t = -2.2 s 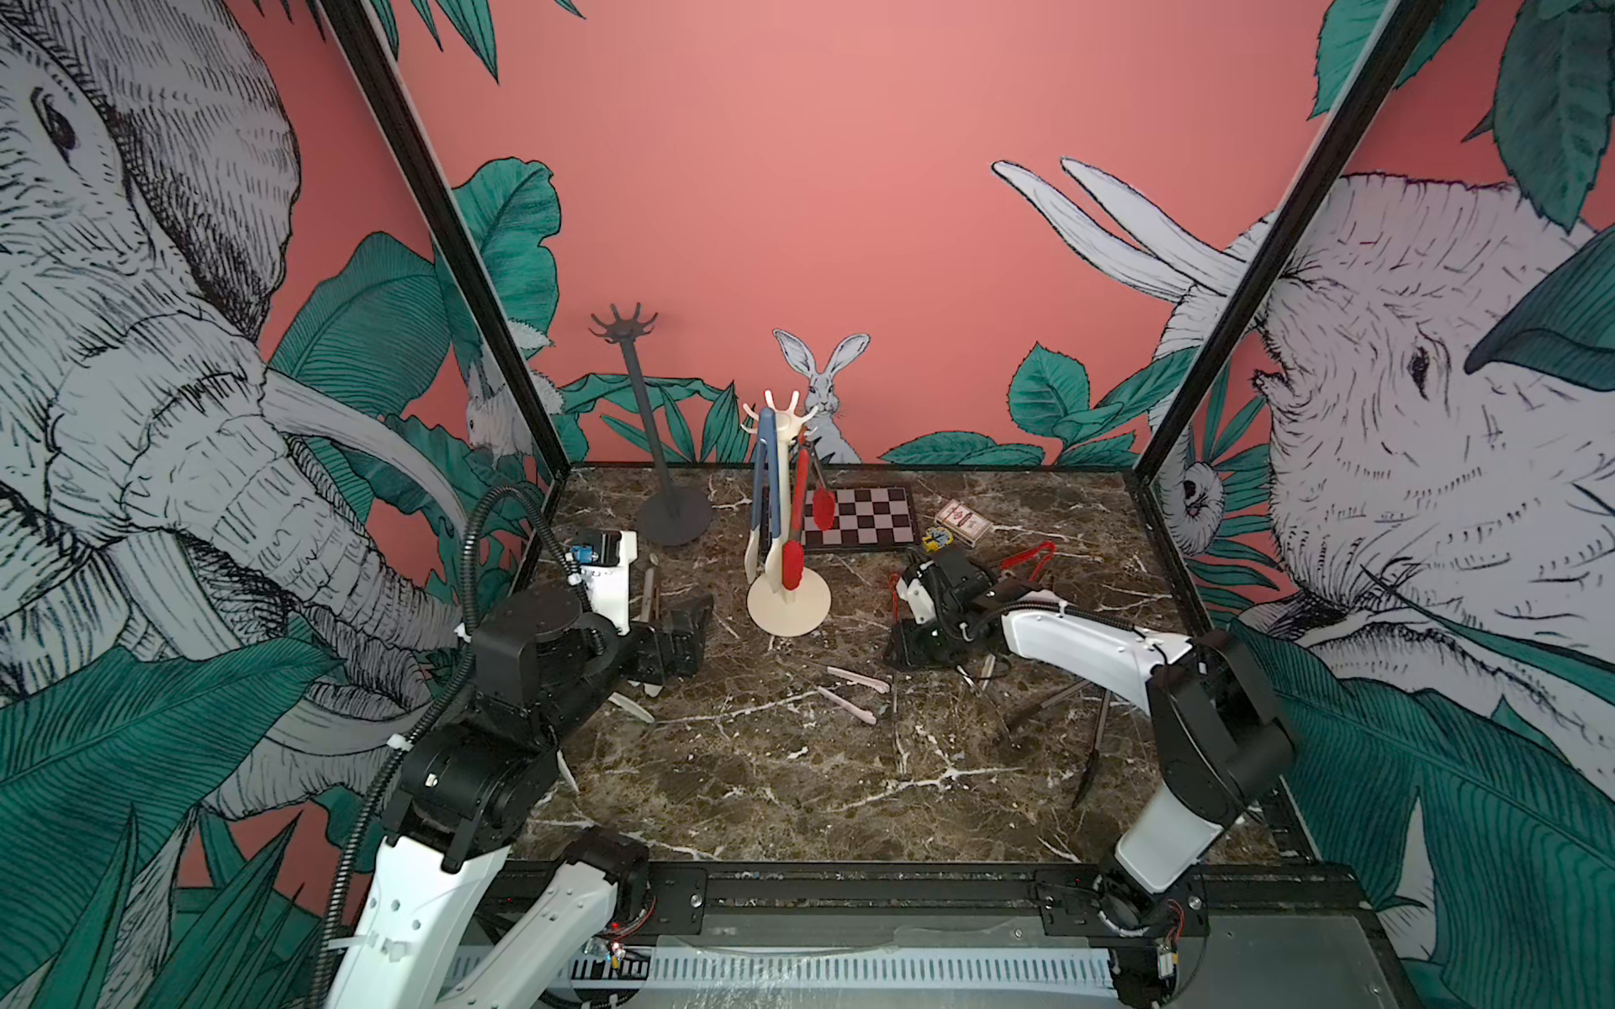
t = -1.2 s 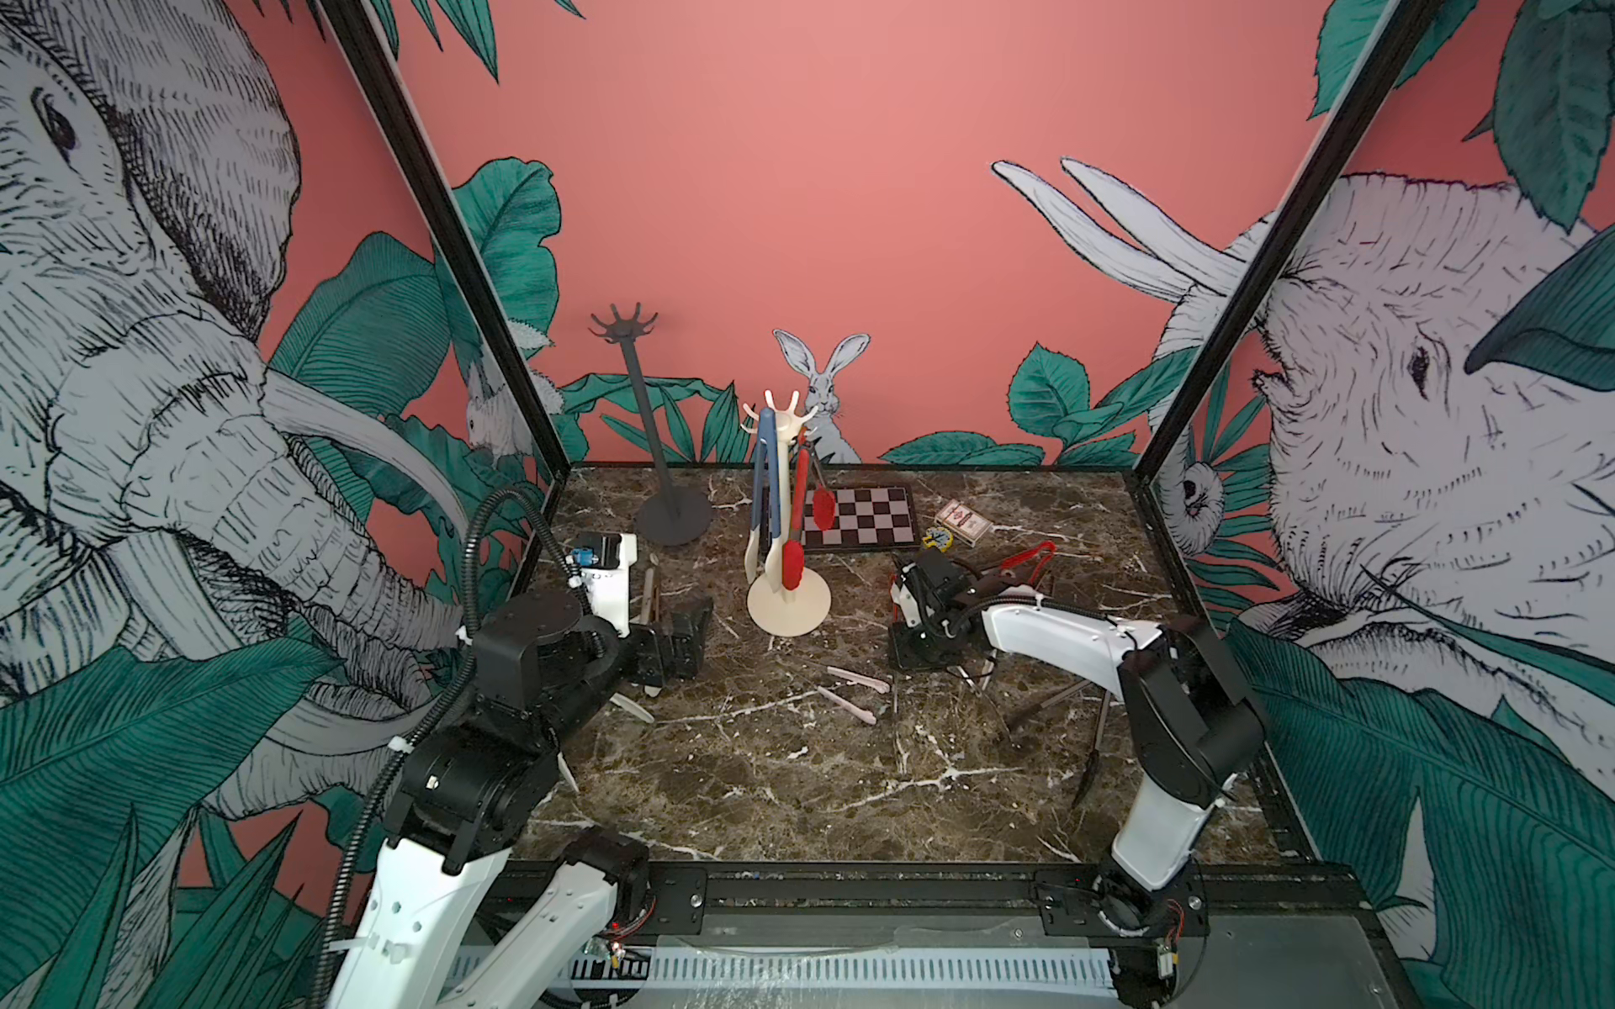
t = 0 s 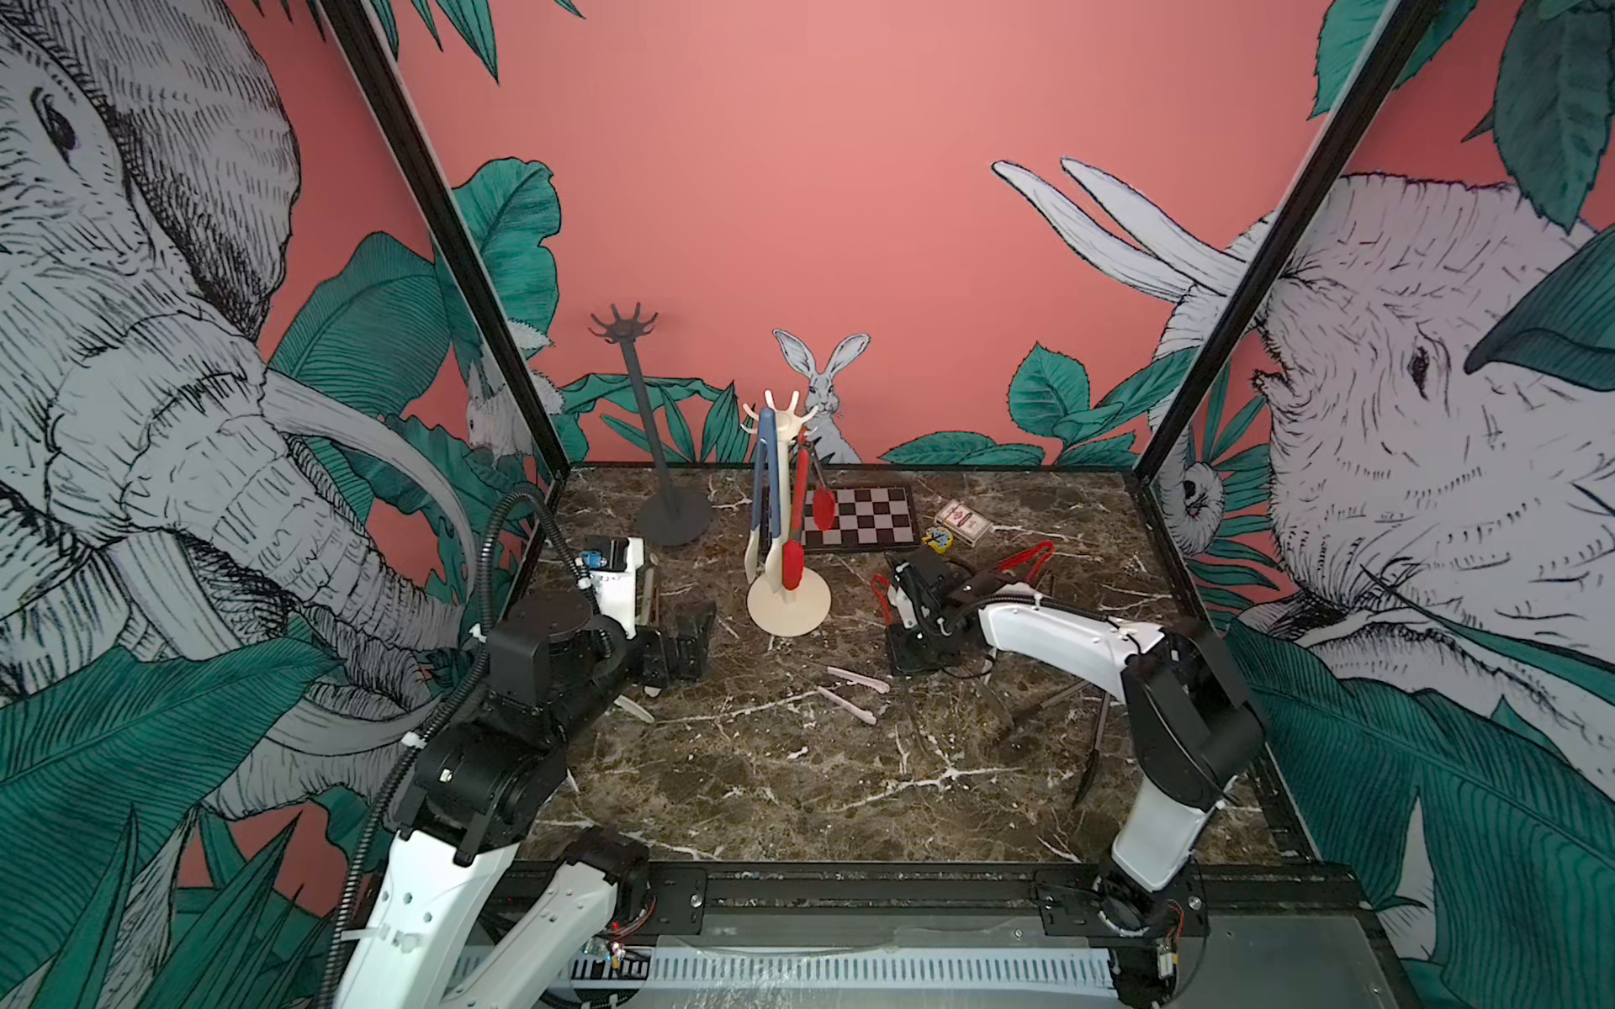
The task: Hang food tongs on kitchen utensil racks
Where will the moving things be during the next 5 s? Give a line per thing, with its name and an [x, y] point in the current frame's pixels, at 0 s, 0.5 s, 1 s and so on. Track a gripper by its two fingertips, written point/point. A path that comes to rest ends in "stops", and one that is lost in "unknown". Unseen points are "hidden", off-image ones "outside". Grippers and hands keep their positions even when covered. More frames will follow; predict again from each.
red-handled metal tongs: [898, 636] [901, 598] [908, 557] [910, 521] [892, 509] [863, 517] [840, 515] [828, 518] [818, 521] stops
right gripper: [891, 668]/[898, 658] [896, 638]/[903, 628] [898, 600]/[906, 593] [894, 572]/[902, 565] [874, 559]/[884, 554] [851, 564]/[861, 559] [830, 561]/[840, 556] [816, 564]/[826, 559] [807, 567]/[817, 562] stops

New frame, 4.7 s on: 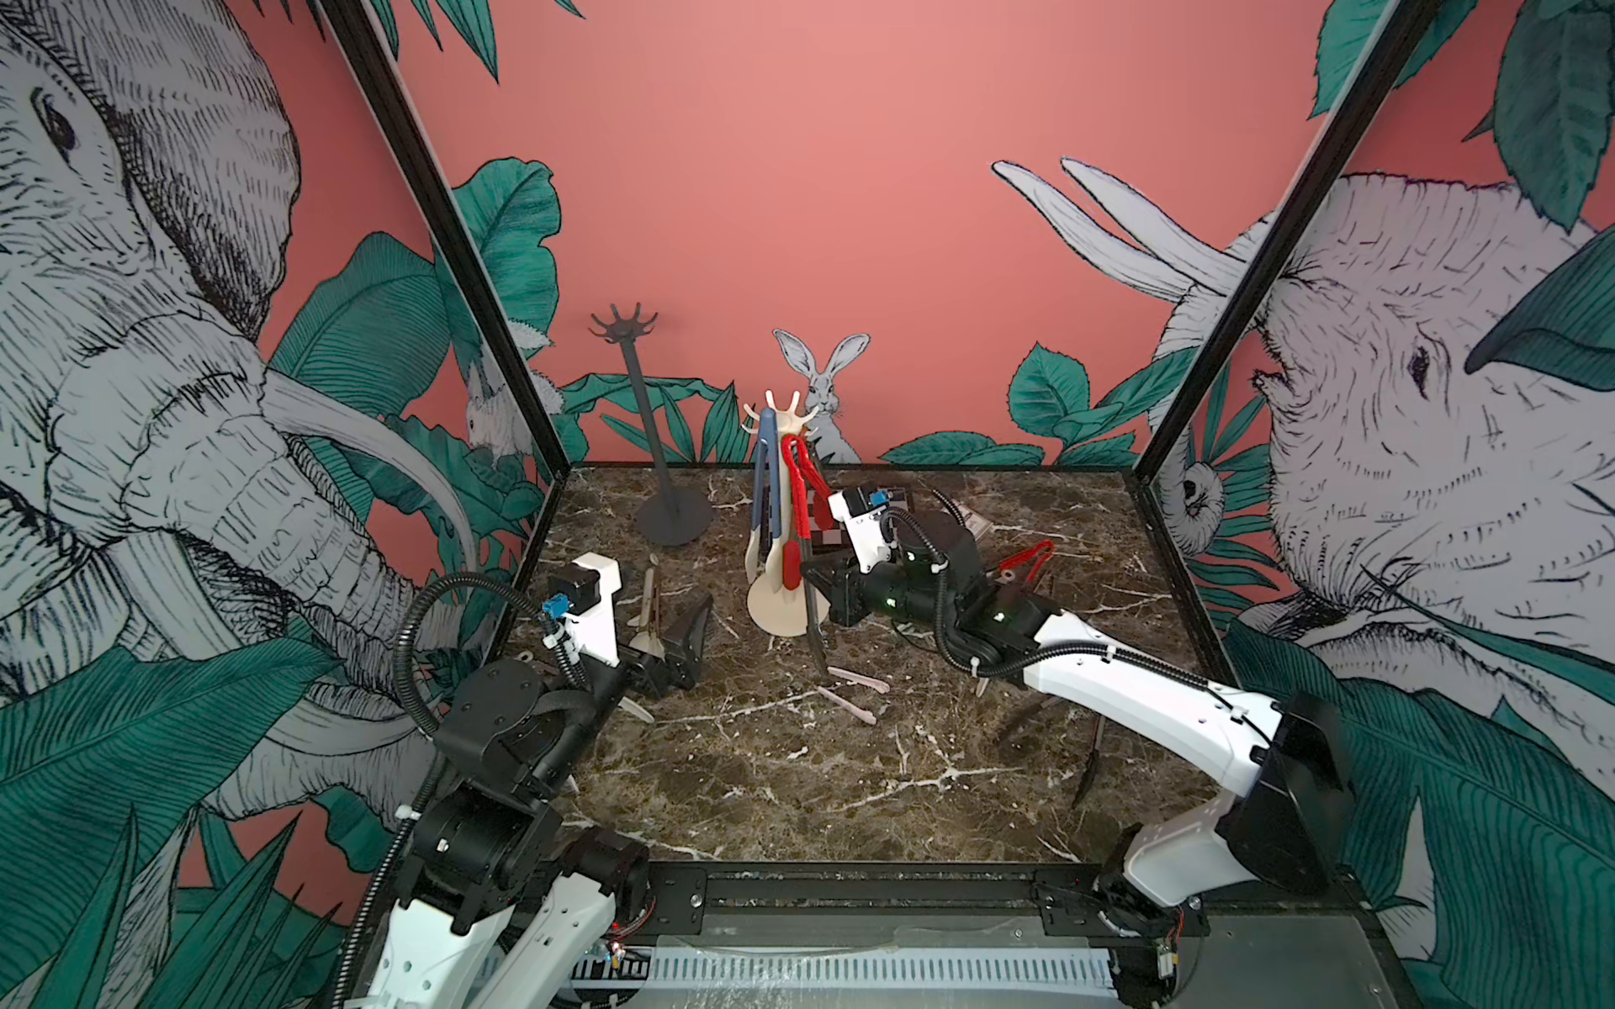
left gripper: [712, 590]/[638, 585] [714, 587]/[641, 581] [718, 581]/[645, 574] [731, 562]/[658, 554] [726, 572]/[655, 562] [698, 601]/[644, 593] [674, 613]/[631, 610] [655, 630]/[624, 613] [653, 637]/[627, 620] stops
right gripper: [802, 570]/[813, 565] [794, 567]/[806, 561] [788, 565]/[803, 558] [791, 579]/[819, 564] [853, 607]/[887, 597] [898, 637]/[944, 618] [876, 638]/[924, 621] [859, 621]/[911, 612] stops

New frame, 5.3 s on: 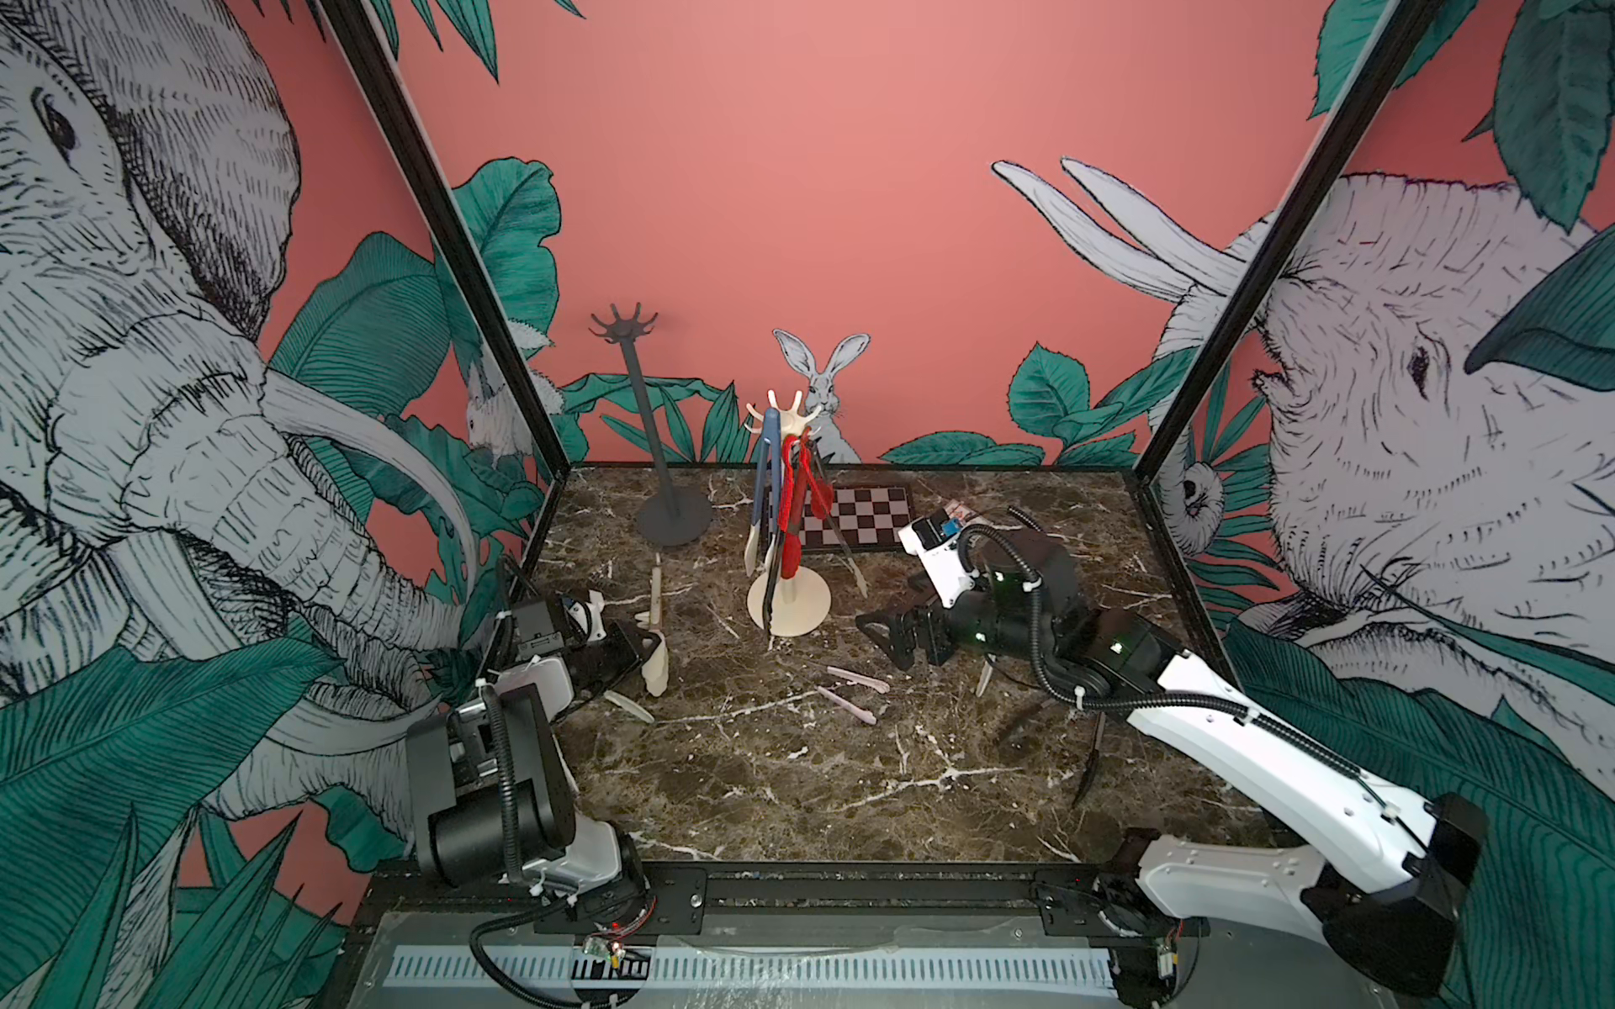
cream tongs: [656, 633] [654, 625] [648, 591] [651, 528] [685, 503] [703, 511] [707, 512] [709, 522] stops
left gripper: [661, 641]/[638, 628] [663, 633]/[642, 623] [660, 607]/[640, 601] [661, 572]/[641, 570] [684, 559]/[664, 559] [696, 566]/[678, 566] [699, 568]/[681, 568] [703, 582]/[685, 580] stops

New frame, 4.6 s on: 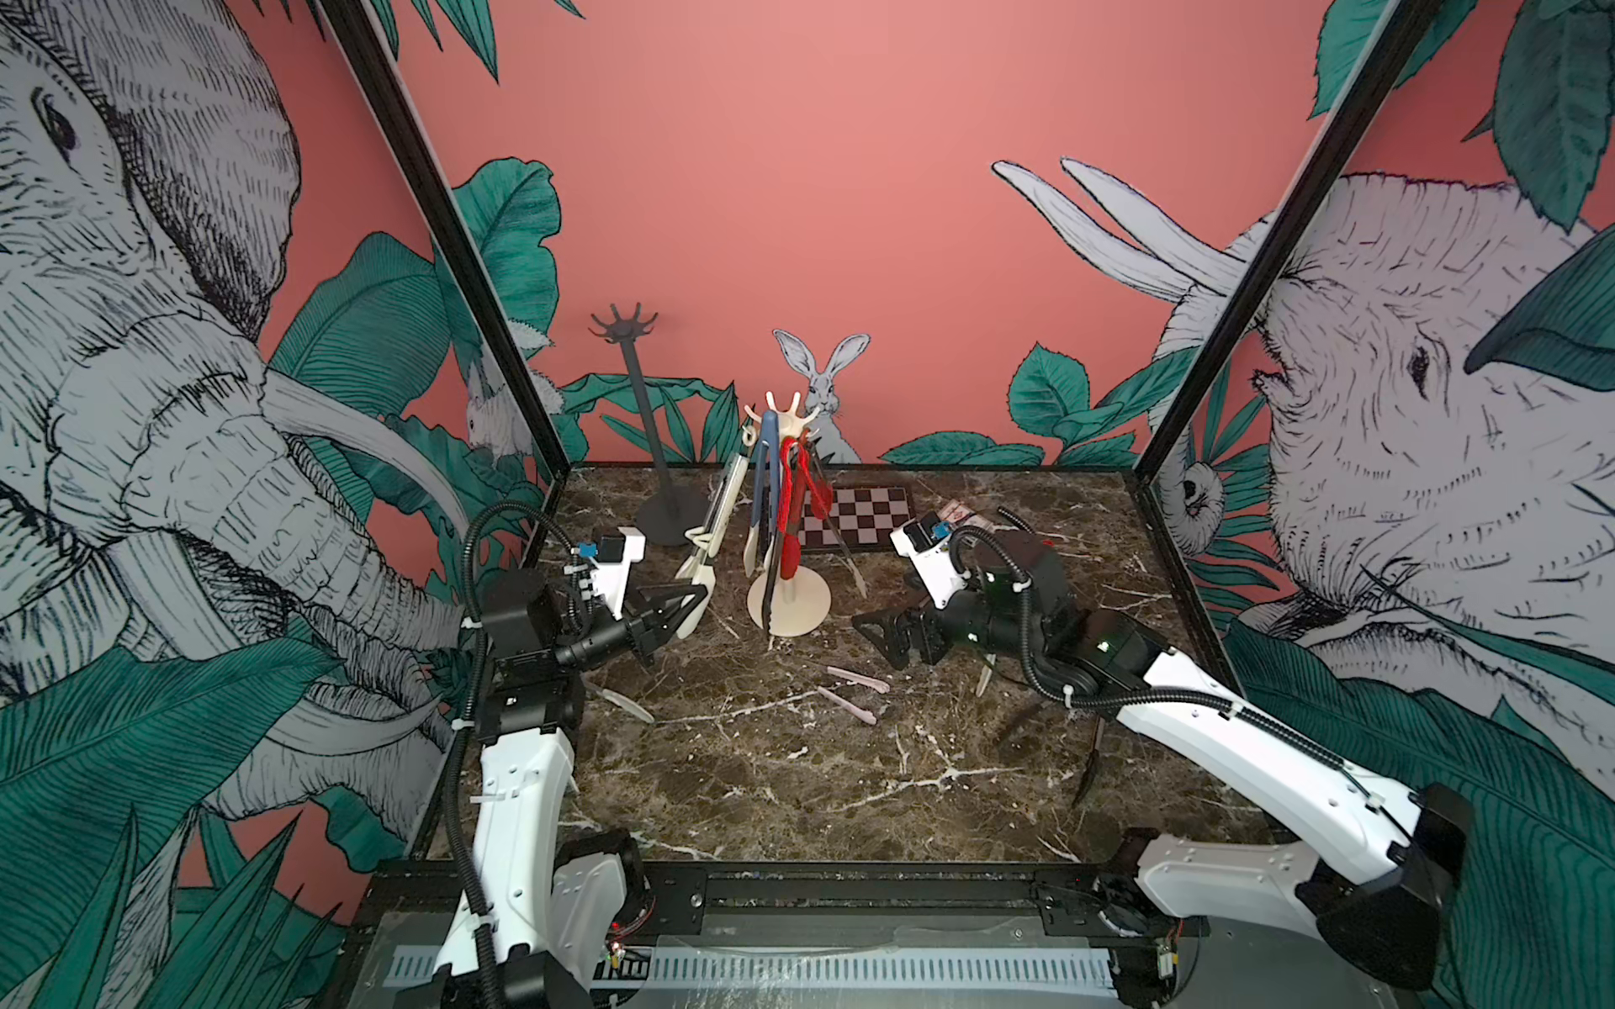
cream tongs: [712, 532] [712, 532] [733, 523] [755, 515] stops
pink-tipped tongs: [840, 691] [840, 691] [840, 691] [840, 691] [840, 691] [840, 691] [840, 691] [840, 691] [848, 692] [860, 693] [873, 694]
left gripper: [707, 590]/[689, 588] [707, 590]/[689, 588] [698, 570]/[664, 559] [689, 550]/[638, 530] [668, 527]/[592, 502] [666, 534]/[581, 511] [670, 549]/[587, 523] stops
right gripper: [848, 621]/[898, 610] [850, 623]/[898, 613] [866, 626]/[905, 617] [881, 628]/[911, 621] [885, 672]/[905, 654] [870, 707]/[883, 681] [855, 716]/[866, 688] [855, 718]/[865, 694] [864, 722]/[875, 701] [879, 728]/[892, 710] [893, 734]/[908, 719]

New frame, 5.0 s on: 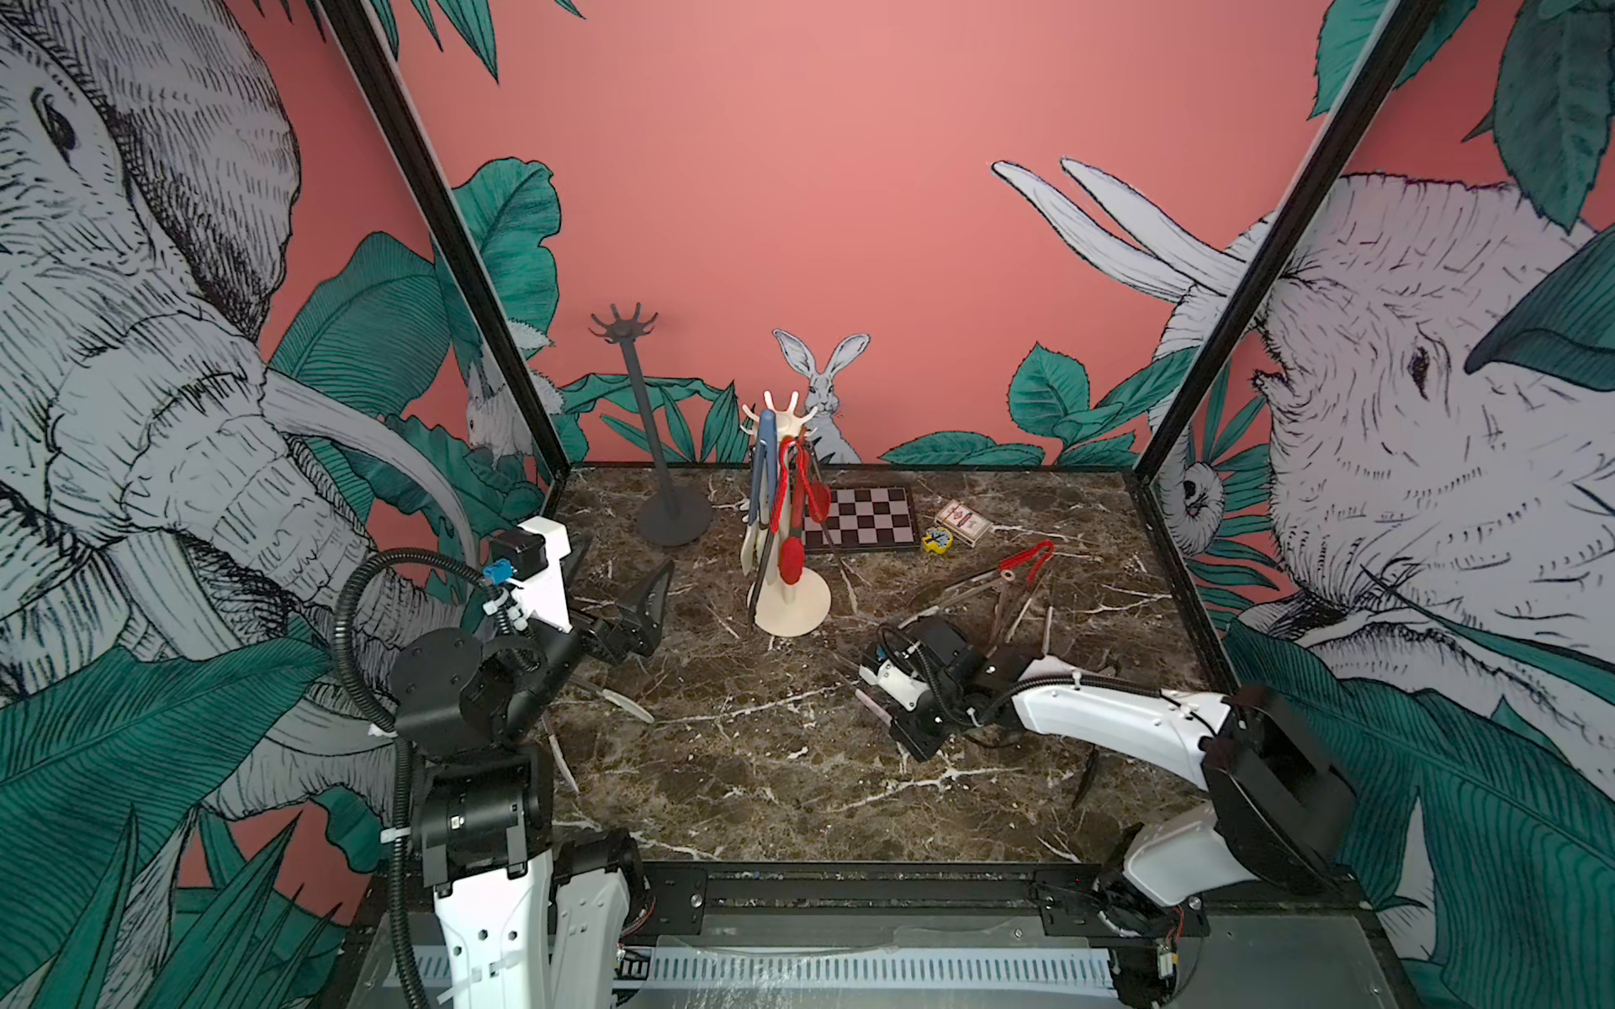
pink-tipped tongs: [873, 694] [921, 646] [941, 588] [918, 499] [893, 472] [886, 444] [875, 435] [854, 445] [844, 449] stops
right gripper: [893, 734]/[908, 719] [934, 691]/[951, 681] [946, 638]/[964, 631] [926, 565]/[946, 560] [906, 535]/[926, 530] [898, 510]/[918, 504] [884, 500]/[904, 494] [867, 507]/[885, 500] [857, 510]/[877, 500] stops

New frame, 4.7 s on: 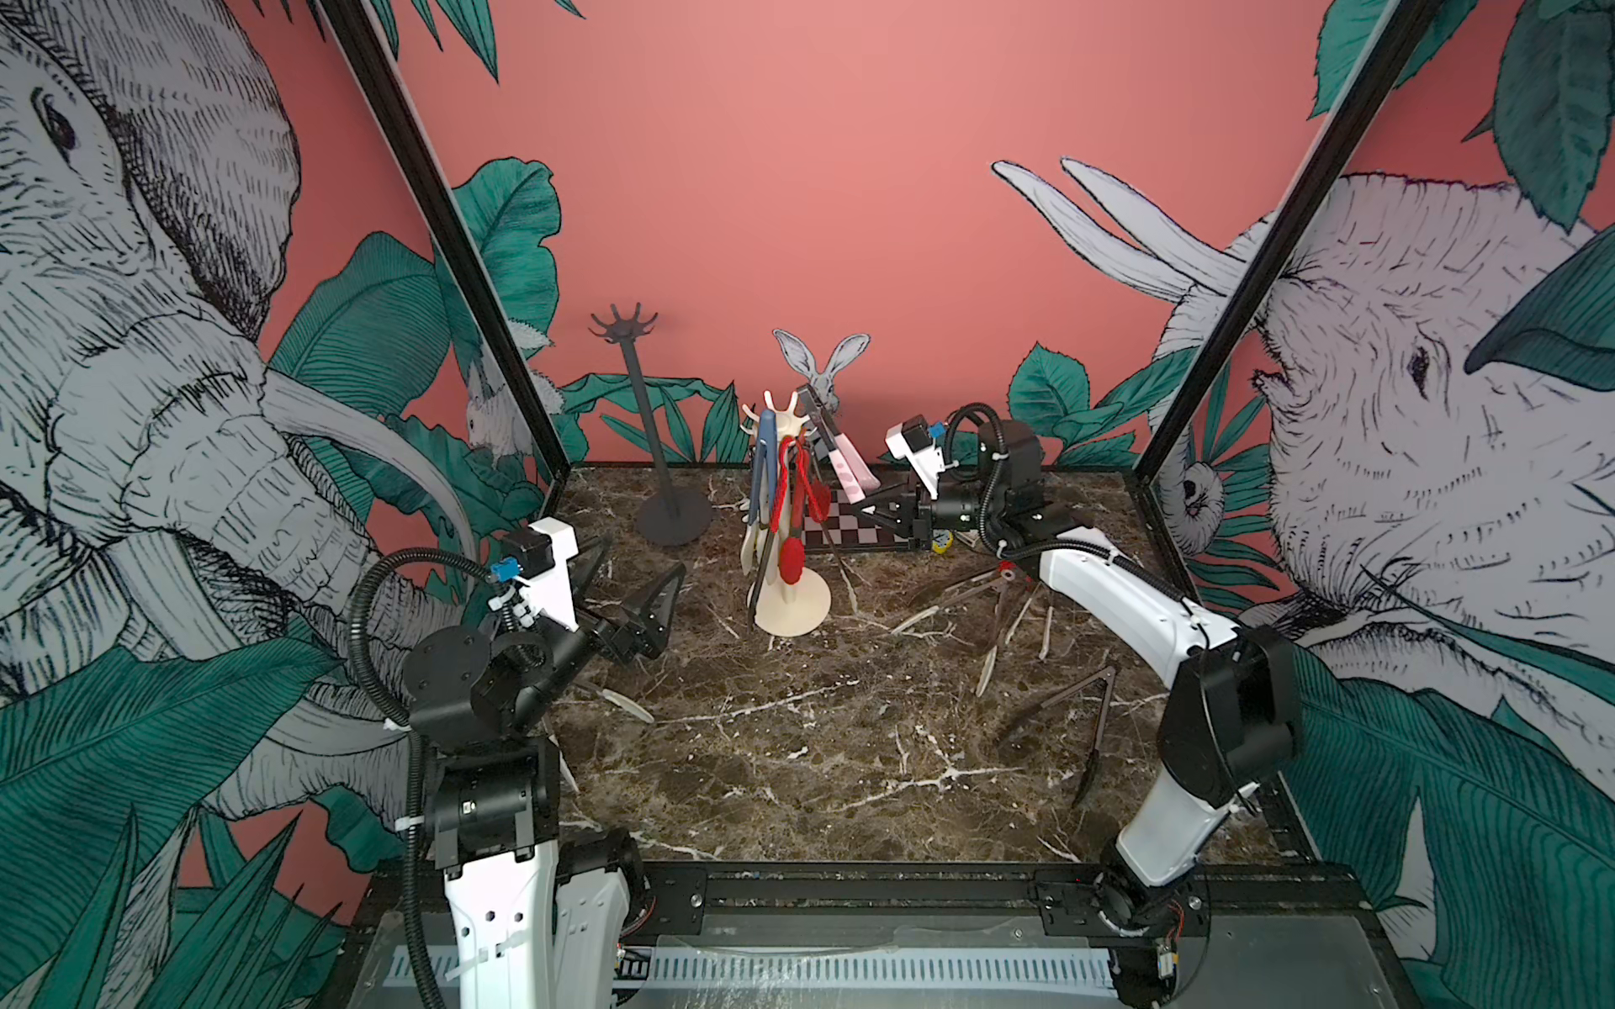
left gripper: [684, 563]/[611, 537] [684, 563]/[611, 538] [684, 564]/[611, 539] [680, 555]/[611, 532] [670, 528]/[613, 513] [661, 502]/[615, 493] [661, 469]/[620, 461] [659, 440]/[624, 435] [656, 414]/[628, 411] stops
right gripper: [850, 510]/[871, 499] [848, 515]/[872, 502] [846, 521]/[873, 505] [856, 531]/[886, 512] [882, 546]/[919, 523] [908, 562]/[952, 535] [912, 569]/[957, 537] [905, 575]/[951, 546] [898, 580]/[944, 557] [901, 580]/[944, 557] [911, 578]/[956, 550]

